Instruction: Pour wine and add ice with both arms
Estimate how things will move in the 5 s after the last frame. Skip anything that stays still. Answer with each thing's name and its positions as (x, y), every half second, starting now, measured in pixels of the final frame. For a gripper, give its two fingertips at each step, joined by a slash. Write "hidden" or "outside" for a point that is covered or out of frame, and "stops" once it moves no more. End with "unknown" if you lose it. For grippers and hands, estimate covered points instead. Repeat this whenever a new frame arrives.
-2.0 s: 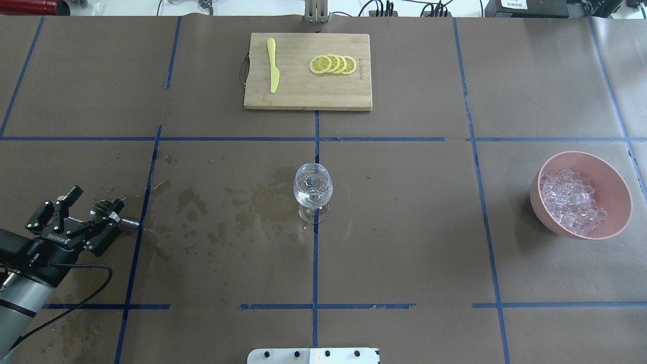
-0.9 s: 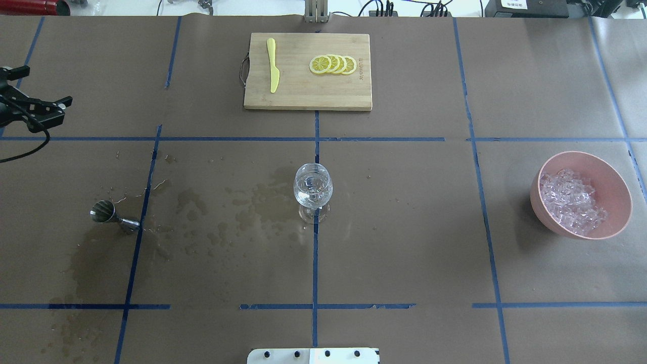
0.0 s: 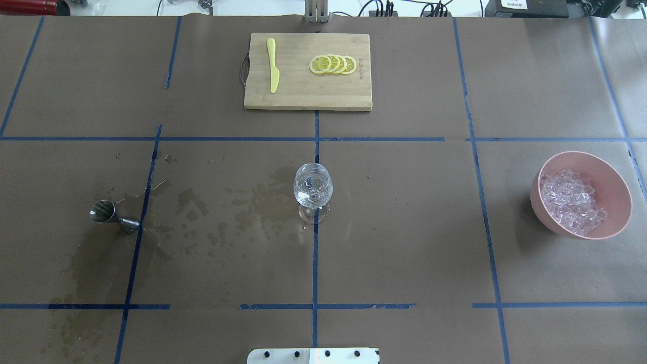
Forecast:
clear ice cube: (576, 201) (576, 201) (576, 201) (576, 201) (576, 201) (576, 201) (576, 201) (576, 201) (576, 201) (571, 192) (552, 159)
robot's right gripper: outside outside outside (591, 153)/(630, 148) (569, 179)/(605, 171) (576, 192)/(605, 186) (570, 197)/(597, 192) (570, 199)/(587, 196) (573, 199)/(582, 197) (571, 194)/(579, 192) (556, 162)/(564, 160)

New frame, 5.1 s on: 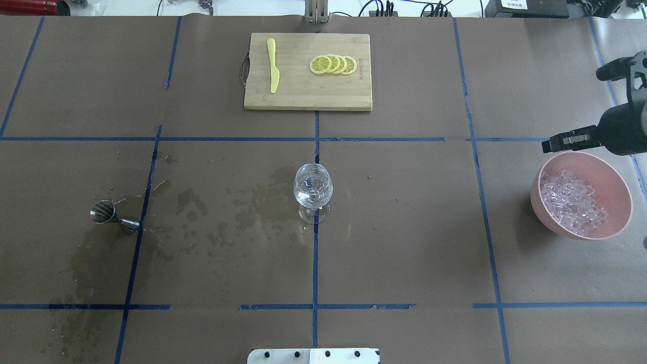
clear ice cube: (546, 150) (466, 136) (380, 151) (306, 165) hidden hidden hidden hidden (313, 186) stops
robot's right gripper: (542, 149)/(550, 148) (460, 131)/(469, 130) (370, 154)/(381, 153) (318, 163)/(328, 163) (309, 172)/(321, 171) (292, 176)/(331, 174) (307, 155)/(356, 154) (397, 115)/(444, 108) (545, 107)/(587, 89) outside outside

